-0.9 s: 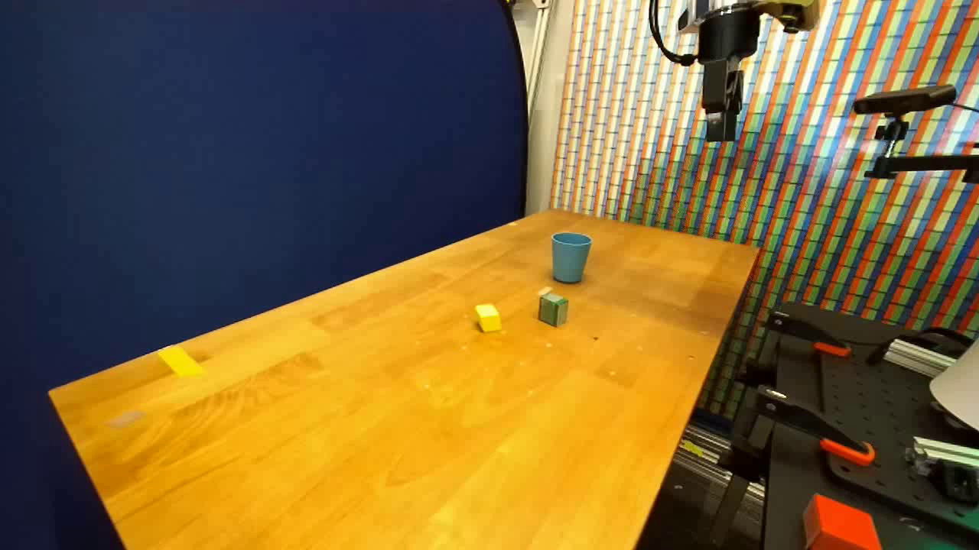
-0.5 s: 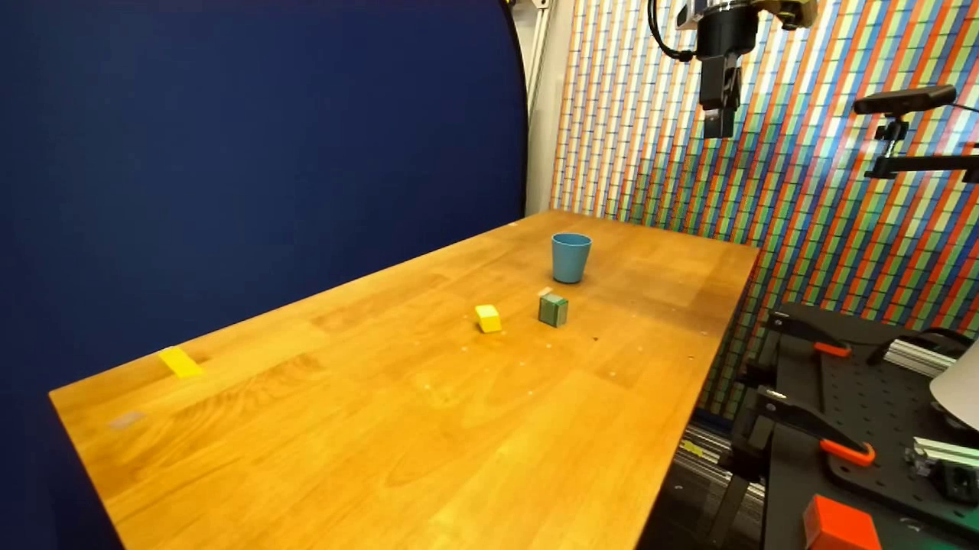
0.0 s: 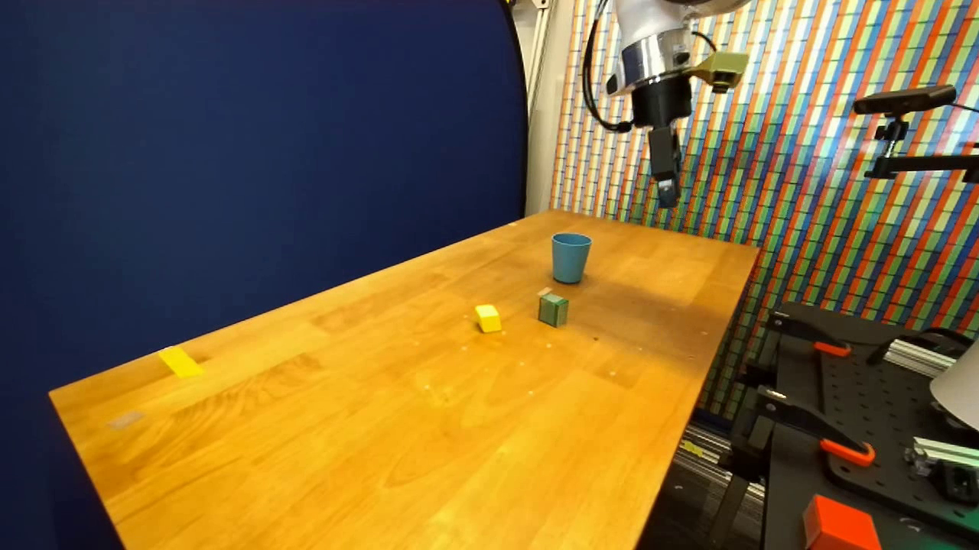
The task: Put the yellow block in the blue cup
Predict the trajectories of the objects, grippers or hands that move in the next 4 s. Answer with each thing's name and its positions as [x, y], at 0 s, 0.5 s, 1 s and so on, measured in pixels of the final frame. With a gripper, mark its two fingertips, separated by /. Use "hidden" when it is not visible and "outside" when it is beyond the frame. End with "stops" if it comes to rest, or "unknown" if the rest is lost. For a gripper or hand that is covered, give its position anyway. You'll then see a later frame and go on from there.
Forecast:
yellow block: [488, 318] [488, 318] [488, 318] [488, 318] [491, 310] [495, 299] [504, 280] [536, 220] [568, 212]
gripper: [673, 199]/[669, 207] [587, 276]/[590, 296] [536, 296]/[537, 319] [508, 307]/[508, 331] [498, 315]/[498, 340] [487, 322]/[488, 339] [509, 282]/[506, 293] [539, 216]/[533, 224] [573, 210]/[564, 218]

